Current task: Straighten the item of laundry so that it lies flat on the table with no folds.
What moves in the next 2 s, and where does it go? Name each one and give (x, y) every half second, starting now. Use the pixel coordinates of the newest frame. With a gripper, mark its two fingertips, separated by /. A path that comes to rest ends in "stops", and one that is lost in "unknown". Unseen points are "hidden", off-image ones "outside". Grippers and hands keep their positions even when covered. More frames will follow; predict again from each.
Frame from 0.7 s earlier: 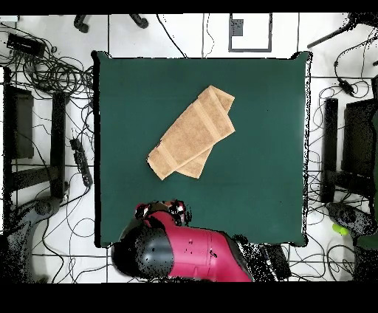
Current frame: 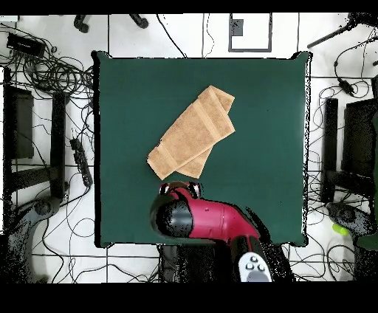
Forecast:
gripper: (178, 182)/(190, 181) (188, 175)/(199, 175) (194, 170)/(205, 170) (207, 159)/(219, 160) (219, 145)/(231, 147)

